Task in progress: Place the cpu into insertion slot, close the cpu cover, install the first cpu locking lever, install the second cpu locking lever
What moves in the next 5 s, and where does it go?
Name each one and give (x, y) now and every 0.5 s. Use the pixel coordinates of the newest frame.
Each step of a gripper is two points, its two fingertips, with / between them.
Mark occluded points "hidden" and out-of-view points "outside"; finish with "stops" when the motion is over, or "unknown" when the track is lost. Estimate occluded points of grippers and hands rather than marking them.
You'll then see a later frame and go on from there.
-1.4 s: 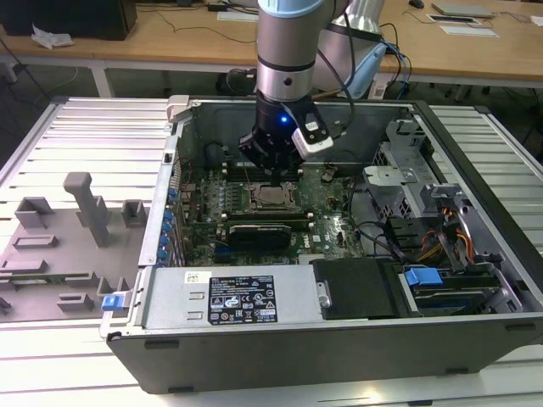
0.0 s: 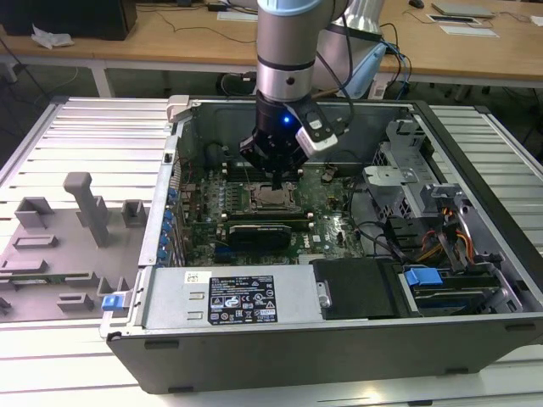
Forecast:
gripper: (276, 188)/(276, 188) (276, 186)/(276, 186) (276, 185)/(276, 185) (276, 185)/(276, 185) (276, 185)/(276, 185) (276, 185)/(276, 185) (275, 185)/(275, 185) (268, 185)/(268, 185) (261, 185)/(261, 185) (253, 185)/(253, 185) (248, 185)/(247, 185)

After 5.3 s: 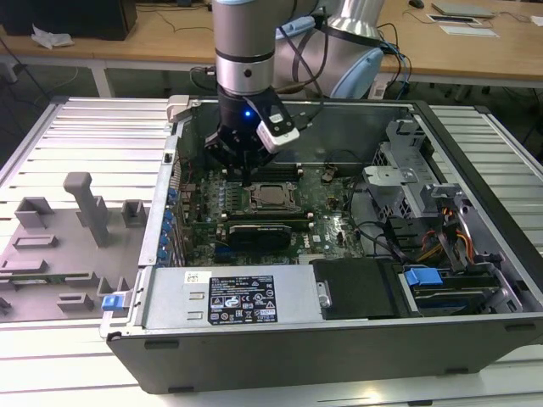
metal CPU locking lever: (245, 169) (245, 169) (245, 169) (245, 169) (245, 169) (245, 169) (245, 169) (251, 169) (263, 173) (267, 176) (267, 176)
gripper: (247, 184)/(246, 184) (247, 180)/(247, 180) (246, 178)/(246, 178) (240, 174)/(239, 174) (235, 168)/(235, 168) (233, 160)/(233, 160) (233, 158)/(233, 158) (247, 158)/(246, 158) (256, 158)/(256, 158) (266, 159)/(266, 159) (269, 160)/(269, 160)

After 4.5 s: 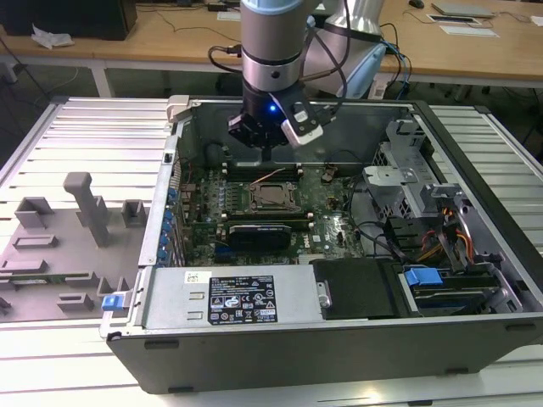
gripper: (266, 159)/(266, 159) (269, 160)/(269, 160) (275, 161)/(275, 162) (278, 163)/(278, 163) (277, 166)/(276, 166) (277, 169)/(277, 169) (277, 171)/(276, 171) (277, 170)/(276, 170) (277, 171)/(277, 171) stops

